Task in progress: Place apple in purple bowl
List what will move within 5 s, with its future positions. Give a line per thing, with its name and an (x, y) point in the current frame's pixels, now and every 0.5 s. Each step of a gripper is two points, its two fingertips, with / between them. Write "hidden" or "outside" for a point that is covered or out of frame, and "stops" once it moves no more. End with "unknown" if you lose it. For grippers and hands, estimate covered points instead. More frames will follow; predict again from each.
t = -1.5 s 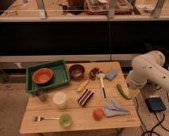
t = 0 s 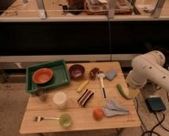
red apple: (98, 114) (98, 114) (98, 114) (98, 114) (98, 114) (97, 113) (97, 116) (96, 115) (96, 114) (95, 108) (88, 89)
robot's right gripper: (130, 97)/(126, 81) (130, 97)/(126, 81) (124, 104)/(118, 88) (115, 117)/(108, 100) (109, 120)/(101, 104) (104, 125)/(95, 109) (101, 124)/(93, 109) (99, 123)/(92, 109) (96, 116)/(95, 113) (95, 108)/(95, 107) (88, 88)/(88, 87)

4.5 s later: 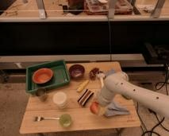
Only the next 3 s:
red apple: (95, 108) (88, 89) (78, 74) (74, 64) (76, 62) (78, 64) (80, 65)
robot's right gripper: (95, 108)/(95, 107) (88, 88)/(88, 87) (76, 73)/(76, 72) (73, 63)/(73, 62) (76, 63)/(76, 59) (79, 71)/(79, 59) (79, 72)/(80, 58)

